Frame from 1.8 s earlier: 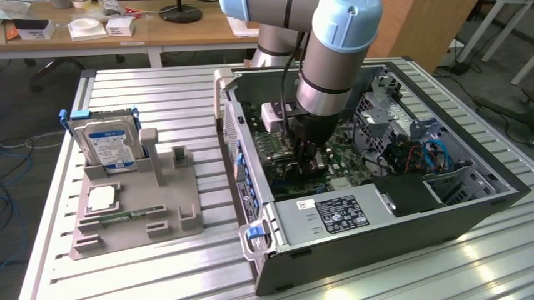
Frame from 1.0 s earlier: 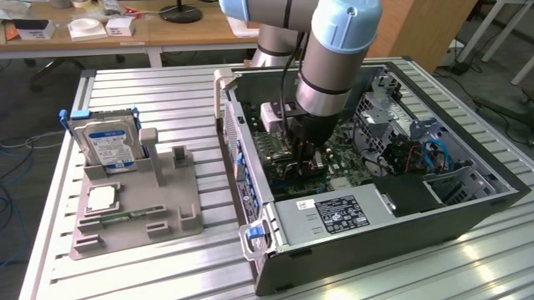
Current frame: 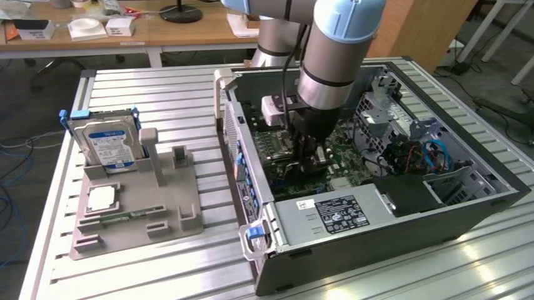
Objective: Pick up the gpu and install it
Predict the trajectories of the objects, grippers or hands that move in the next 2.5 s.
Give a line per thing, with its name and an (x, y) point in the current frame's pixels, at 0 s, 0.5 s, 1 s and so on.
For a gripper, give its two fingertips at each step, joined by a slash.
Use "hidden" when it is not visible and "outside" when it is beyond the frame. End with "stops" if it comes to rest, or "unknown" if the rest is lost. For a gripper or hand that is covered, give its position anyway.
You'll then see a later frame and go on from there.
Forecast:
gripper: (296, 164)/(301, 176) (296, 161)/(301, 173) (297, 158)/(302, 170) (298, 156)/(304, 168) stops

